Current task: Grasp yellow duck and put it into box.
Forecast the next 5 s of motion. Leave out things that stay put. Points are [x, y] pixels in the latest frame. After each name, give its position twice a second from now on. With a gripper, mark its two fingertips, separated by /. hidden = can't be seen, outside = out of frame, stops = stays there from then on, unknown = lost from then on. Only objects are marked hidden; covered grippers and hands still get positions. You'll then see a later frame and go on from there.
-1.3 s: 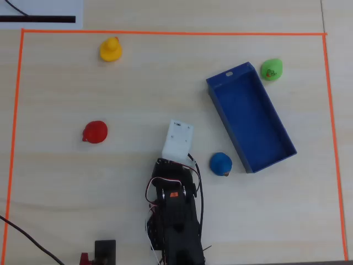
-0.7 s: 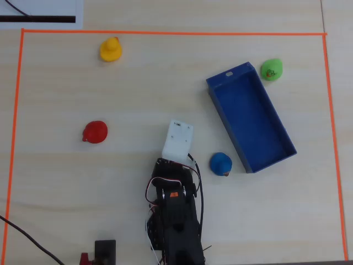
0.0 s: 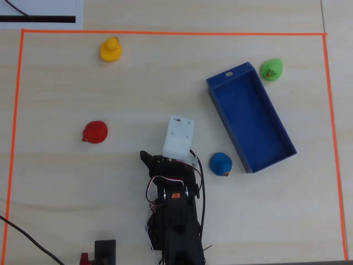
yellow rubber duck: [111, 50] [111, 50] [111, 50] [111, 50] [111, 50] [111, 50] [111, 50] [111, 50] [124, 41] [140, 29] [218, 62]
gripper: [171, 160]/[145, 153] [170, 127]/[135, 117] [132, 87]/[92, 78] [120, 66]/[82, 56] [123, 55]/[88, 46] [122, 51]/[87, 43] [127, 49]/[93, 40] [121, 50]/[87, 40] [119, 43]/[115, 41] [148, 25]/[144, 24] [234, 59]/[231, 56]

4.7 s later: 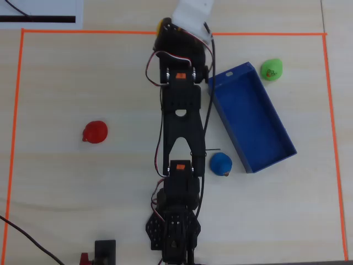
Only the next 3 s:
yellow rubber duck: [168, 29] [235, 73] hidden hidden hidden hidden [243, 118]
gripper: [177, 25]/[174, 23] [253, 81]/[250, 79] [257, 114]/[254, 111] [257, 112]/[241, 97] [196, 103]/[196, 103] [172, 144]/[172, 144] [173, 164]/[173, 164]

